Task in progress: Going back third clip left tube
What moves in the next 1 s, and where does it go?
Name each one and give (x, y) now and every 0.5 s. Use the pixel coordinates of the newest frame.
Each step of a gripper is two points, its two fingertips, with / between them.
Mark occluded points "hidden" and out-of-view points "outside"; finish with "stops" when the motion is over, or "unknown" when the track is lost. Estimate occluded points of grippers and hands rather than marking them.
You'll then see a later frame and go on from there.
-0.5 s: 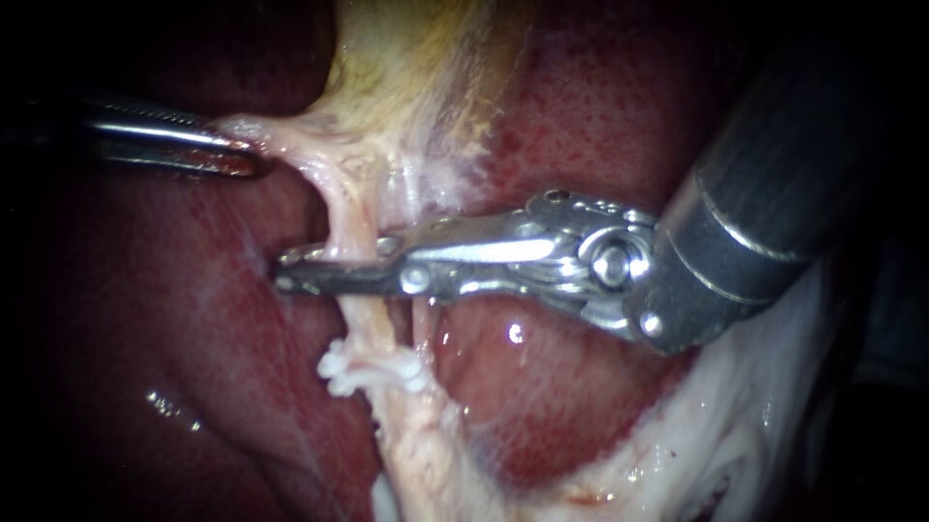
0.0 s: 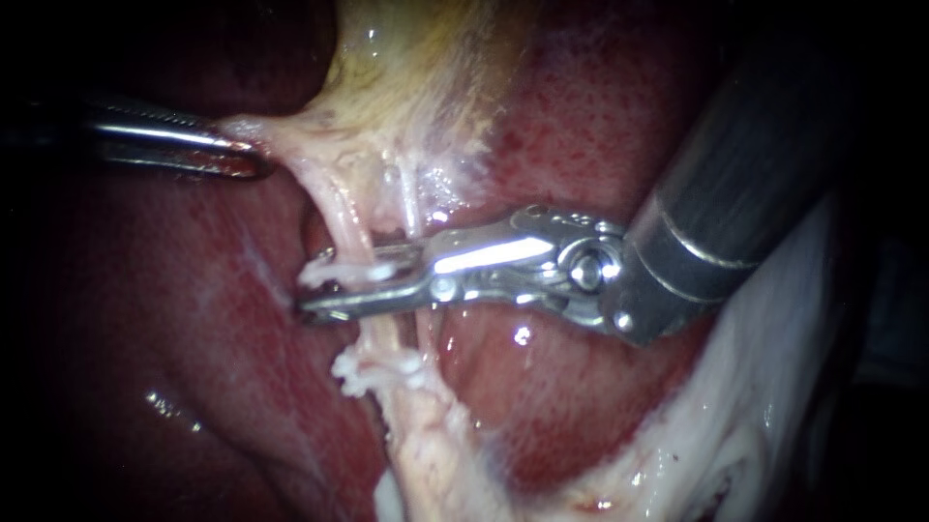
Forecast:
right gripper: (311, 257)/(296, 307) (472, 246)/(466, 334) (607, 255)/(610, 351)

